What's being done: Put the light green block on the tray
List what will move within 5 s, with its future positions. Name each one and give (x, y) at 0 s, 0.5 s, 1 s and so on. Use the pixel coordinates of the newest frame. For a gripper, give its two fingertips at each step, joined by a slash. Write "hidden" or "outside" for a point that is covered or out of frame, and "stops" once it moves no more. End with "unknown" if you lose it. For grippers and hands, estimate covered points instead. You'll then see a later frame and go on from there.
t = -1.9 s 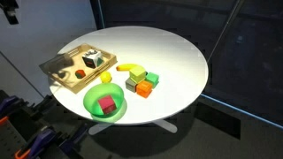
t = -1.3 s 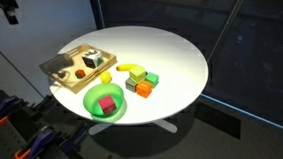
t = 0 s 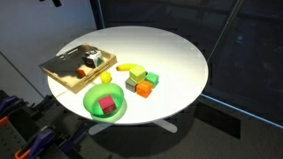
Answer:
gripper: (58, 7)/(43, 2) (74, 7)/outside (92, 13)/(84, 5) (110, 28)/(102, 20) (116, 43)/(108, 34) (118, 45)/(110, 35) (118, 46)/(110, 36) (124, 57)/(118, 46) (137, 64)/(127, 53) (142, 69)/(131, 59) (142, 70)/(131, 61)

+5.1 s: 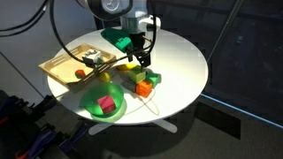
light green block: (138, 74) (138, 74) (137, 74) (135, 72) (129, 64) (122, 57) (110, 55) (103, 55) (97, 55) (94, 55) (92, 55)
gripper: (143, 71)/(131, 62) (144, 74)/(132, 65) (142, 76)/(134, 70) (140, 75)/(134, 70) (136, 65)/(130, 60) (126, 58)/(120, 53) (115, 55)/(109, 51) (107, 55)/(101, 52) (100, 55)/(94, 52) (97, 55)/(91, 52) (97, 56)/(91, 53)

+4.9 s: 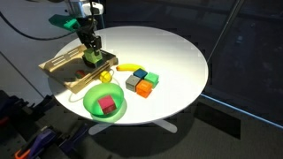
light green block: (93, 55) (91, 55) (85, 54) (77, 53) (73, 52) (69, 52) (70, 54) (74, 56) (76, 59) stops
gripper: (97, 56)/(91, 53) (96, 56)/(90, 53) (90, 54)/(84, 52) (82, 53)/(75, 51) (76, 52)/(69, 50) (73, 51)/(66, 50) (75, 54)/(68, 52) (78, 55)/(71, 54) (82, 56)/(70, 54) (83, 52)/(71, 50) (82, 47)/(69, 44)

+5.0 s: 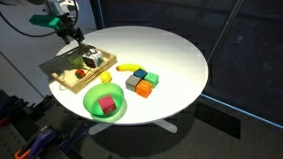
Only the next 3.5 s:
gripper: (82, 47)/(69, 44) (77, 45)/(65, 42) (72, 43)/(60, 40) (65, 42)/(52, 39) (60, 35)/(47, 32) (52, 28)/(39, 24) (42, 21)/(29, 18) (33, 13)/(19, 11)

